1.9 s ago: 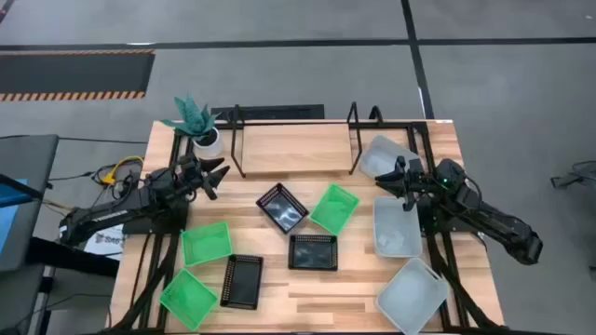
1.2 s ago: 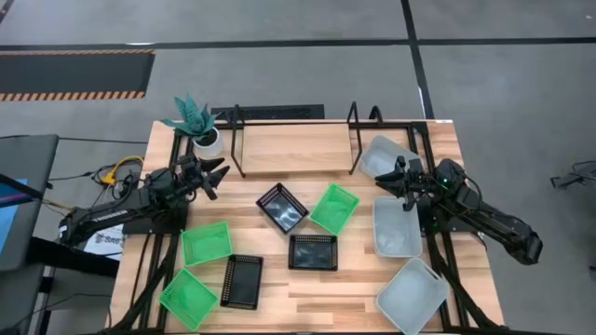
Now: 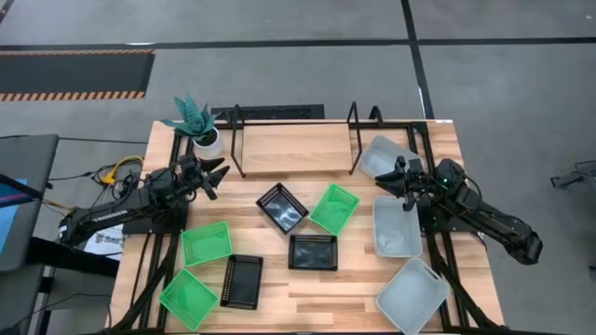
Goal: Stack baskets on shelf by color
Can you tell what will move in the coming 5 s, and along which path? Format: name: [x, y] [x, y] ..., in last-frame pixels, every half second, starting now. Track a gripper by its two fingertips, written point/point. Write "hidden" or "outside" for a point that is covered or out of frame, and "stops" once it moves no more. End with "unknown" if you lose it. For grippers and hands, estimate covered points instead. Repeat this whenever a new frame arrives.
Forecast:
robot's left gripper: [225, 159]/[230, 166] [225, 159]/[229, 164] [223, 157]/[226, 159] [223, 156]/[222, 157] [220, 152]/[216, 154] [236, 187]/[237, 190] [233, 203]/[235, 209] [222, 210]/[226, 216] [209, 210]/[213, 221] [213, 220]/[216, 231] [209, 222]/[212, 232]
robot's right gripper: [375, 184]/[374, 179] [375, 184]/[374, 179] [375, 184]/[374, 179] [376, 182]/[375, 178] [377, 181]/[375, 178] [378, 180]/[376, 177] [394, 157]/[393, 149] [377, 148]/[381, 139] [367, 156]/[370, 148] stops

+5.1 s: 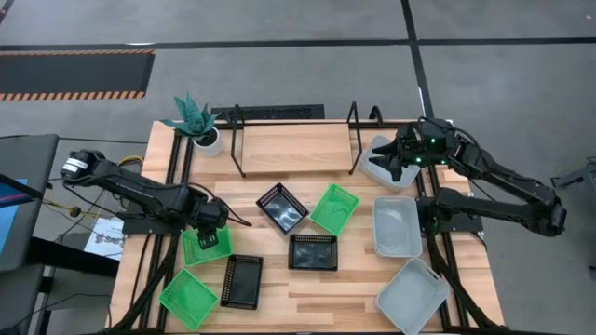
green plastic basket: [206, 244] [210, 243] [225, 238] [247, 209] [275, 155] [287, 150] [299, 145] [296, 142] stops
robot's left gripper: [209, 224]/[212, 233] [211, 229]/[211, 229] [220, 226]/[220, 226] [246, 199]/[246, 199] [268, 141]/[268, 141] [298, 130]/[298, 130] [286, 139]/[286, 139] [283, 136]/[283, 136] stops

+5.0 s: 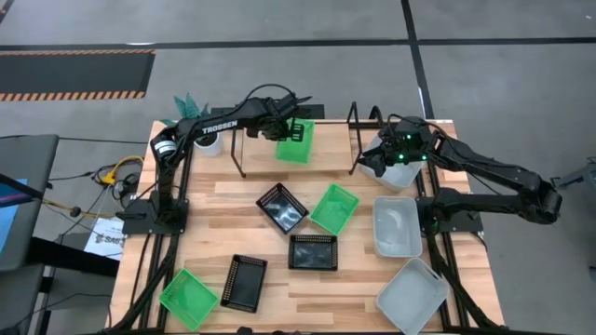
robot's left gripper: [281, 136]/[281, 136] [269, 139]/[277, 140] [282, 134]/[290, 135] [306, 132]/[306, 132] [300, 135]/[300, 135] [291, 144]/[291, 144] [274, 143]/[274, 143] [274, 138]/[274, 138] [267, 116]/[267, 116] [238, 107]/[238, 107] [240, 112]/[240, 112]
robot's right gripper: [356, 160]/[361, 155] [356, 161]/[361, 155] [356, 161]/[361, 155] [356, 161]/[361, 155] [356, 158]/[362, 153] [356, 158]/[363, 153] [357, 159]/[363, 154] [352, 161]/[358, 156] [324, 150]/[331, 142] [310, 161]/[311, 160] [301, 147]/[301, 147]

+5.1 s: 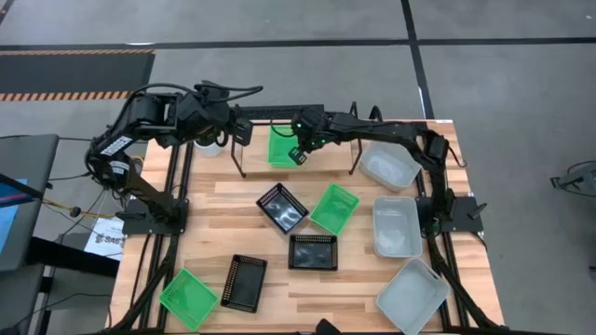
green plastic basket: [285, 147] [285, 147] [285, 147] [285, 147] [285, 147] [285, 147] [282, 147] [276, 147] [270, 145] stops
robot's right gripper: [300, 145]/[300, 145] [300, 138]/[300, 138] [312, 140]/[312, 140] [308, 138]/[308, 137] [312, 130]/[312, 130] [315, 135]/[315, 135] [305, 152]/[305, 152] [285, 151]/[285, 151] [290, 143]/[290, 142] [281, 135]/[282, 135] [284, 142]/[284, 142]

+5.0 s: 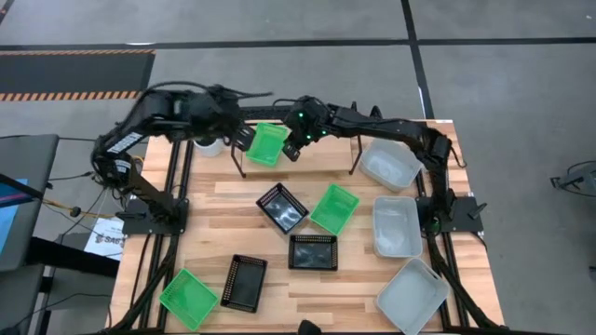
green plastic basket: [334, 208] [334, 208] [334, 208] [334, 208] [334, 208] [334, 208] [336, 209] [342, 202] [325, 181] [294, 157] [268, 137]
robot's left gripper: [241, 121]/[241, 121] [272, 142]/[272, 142] [271, 162]/[271, 162] [288, 161]/[288, 161] [310, 174]/[312, 176] [316, 193]/[325, 202] [319, 208]/[326, 214] [331, 203]/[331, 203] [282, 153]/[282, 153] [250, 137]/[250, 137] [254, 139]/[254, 139]
robot's right gripper: [284, 142]/[284, 142] [339, 139]/[339, 139] [383, 128]/[384, 128] [377, 138]/[378, 137] [388, 148]/[388, 148] [393, 159]/[396, 156] [398, 166]/[401, 163] [402, 169]/[404, 166] [403, 163]/[405, 160] stops

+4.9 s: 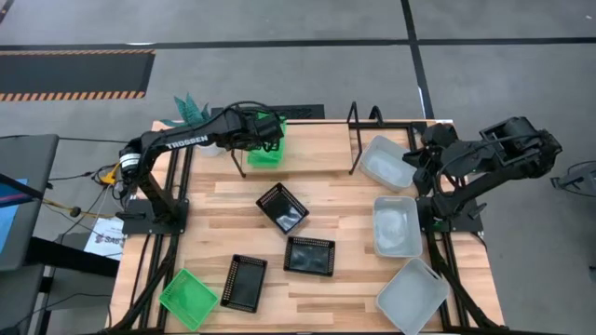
robot's left gripper: [254, 139]/[254, 139] [255, 140]/[257, 140] [254, 135]/[261, 136] [252, 114]/[260, 115] [245, 129]/[252, 132] [246, 138]/[252, 142] [245, 140]/[252, 144] [245, 141]/[251, 145] [233, 184]/[239, 188] [199, 255]/[209, 265] [207, 323]/[220, 333]
robot's right gripper: [403, 161]/[405, 157] [403, 161]/[405, 157] [403, 161]/[405, 157] [345, 154]/[347, 149] [280, 158]/[281, 153] [269, 161]/[270, 157] [264, 152]/[265, 148] [267, 160]/[267, 156] [304, 143]/[305, 138] [349, 122]/[351, 117] [362, 125]/[364, 120]

